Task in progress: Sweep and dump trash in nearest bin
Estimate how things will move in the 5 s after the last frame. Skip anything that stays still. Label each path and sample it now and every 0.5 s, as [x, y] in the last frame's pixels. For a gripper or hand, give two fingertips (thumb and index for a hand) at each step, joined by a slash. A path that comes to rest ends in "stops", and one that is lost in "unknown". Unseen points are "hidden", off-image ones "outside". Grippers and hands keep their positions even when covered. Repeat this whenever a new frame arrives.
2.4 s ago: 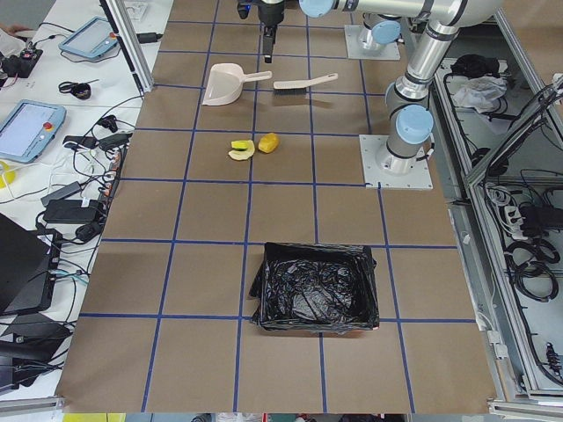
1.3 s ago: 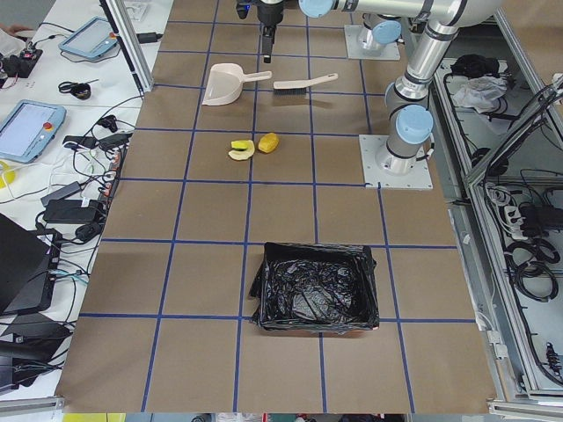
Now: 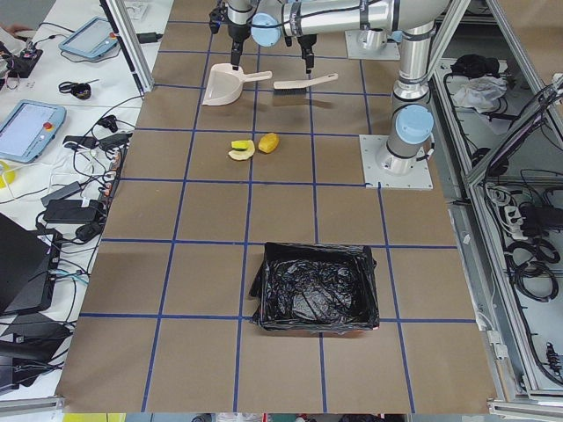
beige dustpan: [229, 84] [229, 84] [229, 84] [229, 83] [229, 81] [229, 79] [226, 76] [218, 70] [206, 79] [195, 96] [214, 133]
beige hand brush with black bristles: [300, 85] [300, 85] [300, 85] [300, 85] [300, 85] [300, 85] [300, 85] [300, 83] [294, 79] [287, 74] hidden
robot's left gripper: [236, 70]/[240, 53] [239, 73]/[241, 56] [251, 72]/[253, 58] [256, 78]/[260, 64] [260, 82]/[264, 68] [261, 84]/[264, 71] [262, 81]/[264, 76] [255, 74]/[257, 69] [232, 79]/[235, 73] [231, 106]/[236, 100] [242, 148]/[251, 143]
robot's right gripper: [307, 74]/[303, 61] [325, 84]/[321, 70] [328, 86]/[323, 74] [328, 87]/[325, 75] [328, 87]/[326, 76] [328, 86]/[326, 79] [328, 85]/[327, 81] [328, 84]/[328, 80] [322, 83]/[323, 79] [313, 81]/[314, 78] [306, 84]/[308, 80]

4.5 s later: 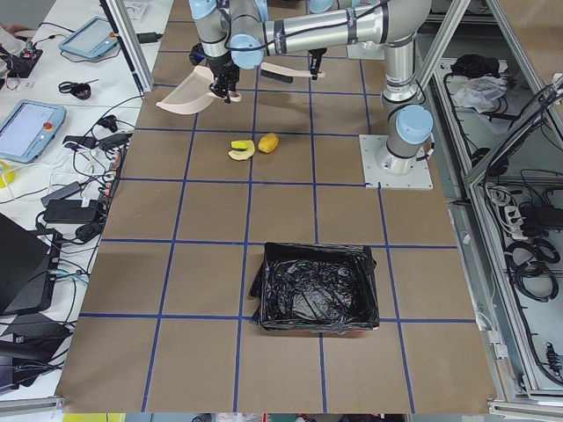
beige dustpan: [194, 92] [212, 130] [226, 153] [240, 173] [248, 185] stops
beige hand brush with black bristles: [287, 74] hidden hidden hidden [283, 108] [290, 116] [289, 124] [284, 131] [279, 139] [274, 148] [274, 146]
orange-yellow bread roll: [268, 142] [268, 142] [268, 142] [268, 142] [268, 142] hidden hidden hidden [261, 153] [258, 163] [256, 171]
human hand on the right: outside outside outside outside outside [466, 72]/[461, 77] [481, 161]/[476, 163] [502, 286]/[497, 285] [513, 352]/[508, 348] outside outside
robot's left gripper: [229, 104]/[235, 98] [242, 144]/[250, 139] [243, 190]/[253, 188] [240, 205]/[250, 205] [241, 214]/[251, 214] stops
robot's right gripper: [313, 81]/[314, 77] [307, 84]/[309, 80] [303, 87]/[305, 83] [303, 100]/[305, 97] [312, 122]/[315, 118] [317, 131]/[320, 128] [314, 143]/[317, 140] [309, 151]/[313, 148] [312, 154]/[314, 150] [311, 158]/[312, 154] [310, 162]/[309, 158]

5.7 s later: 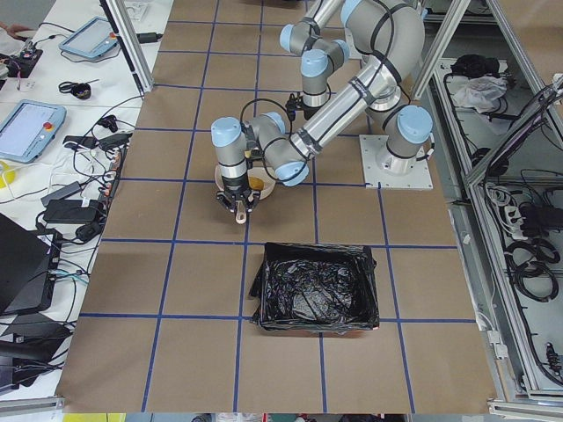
beige hand brush with black bristles: [274, 143] [269, 137] [264, 131] [260, 131] [256, 135] [253, 143] [252, 155] [252, 158] [249, 138] [246, 119] [250, 100]
pale curved croissant: [243, 152] [243, 152] [243, 152] [243, 152] [242, 153] [242, 154] hidden [242, 178] stops
robot's right gripper: [315, 149]/[314, 144] [317, 132]/[318, 128] [297, 131]/[299, 127] [284, 142]/[287, 139] [282, 145]/[285, 141] [284, 150]/[286, 146] [291, 151]/[291, 147] [292, 148]/[290, 144] [291, 143]/[288, 140] [284, 131]/[283, 127] [280, 103]/[281, 99]

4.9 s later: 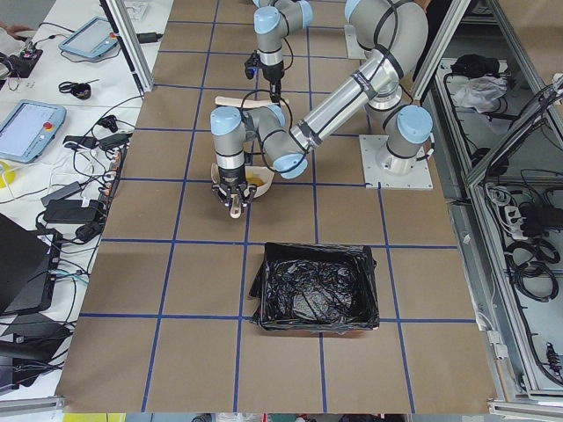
beige dustpan: [241, 183] [241, 182] [257, 199] [284, 228] [302, 270] [312, 298] [321, 307] [319, 302] [278, 249] [237, 197] [205, 147]
beige hand brush with black bristles: [244, 105] [270, 88] [286, 82] [295, 83] stops
yellow sponge piece: hidden hidden hidden [272, 228] [288, 268] [298, 291] hidden hidden hidden hidden [332, 304]
pale curved croissant: [239, 178] [235, 180] [248, 194] [271, 216] [288, 255] [296, 280] [306, 271] hidden hidden hidden [311, 266]
orange-yellow bread roll: [253, 181] [255, 181] [273, 196] [302, 222] [322, 262] [331, 282] [342, 268] [347, 276] stops
robot's left gripper: [233, 211]/[243, 211] [235, 212]/[245, 212] [244, 223]/[256, 223] [280, 269]/[293, 269] [301, 320]/[316, 320] [305, 351]/[321, 352] [310, 344]/[326, 345] [303, 334]/[319, 337] [272, 287]/[286, 289] [245, 232]/[258, 232] [228, 172]/[239, 168]
robot's right gripper: [277, 110]/[277, 106] [299, 87]/[299, 83] [317, 82]/[317, 78] [323, 84]/[323, 80] [323, 85]/[323, 81] [323, 85]/[323, 81] [324, 86]/[323, 81] [323, 88]/[322, 78] [316, 83]/[314, 68] [301, 57]/[299, 41] [286, 5]/outside

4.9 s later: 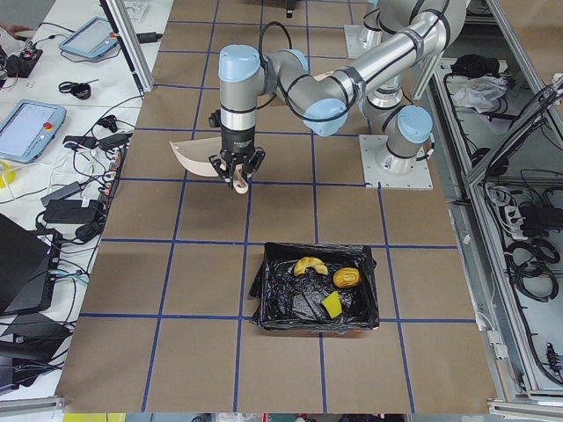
beige dustpan: [207, 158] [199, 113] [197, 82] [206, 78] [214, 76] [221, 78] [223, 80] stops
robot's left gripper: [232, 188]/[243, 185] [226, 125]/[234, 120] [238, 91]/[242, 85] [246, 82]/[249, 77] [250, 81]/[252, 76] [256, 81]/[258, 76] [259, 82]/[260, 77] [261, 83]/[262, 77] [262, 81]/[263, 72] [259, 71]/[260, 56] [248, 69]/[252, 53]
robot's right gripper: [288, 19]/[286, 4] outside outside outside outside stops

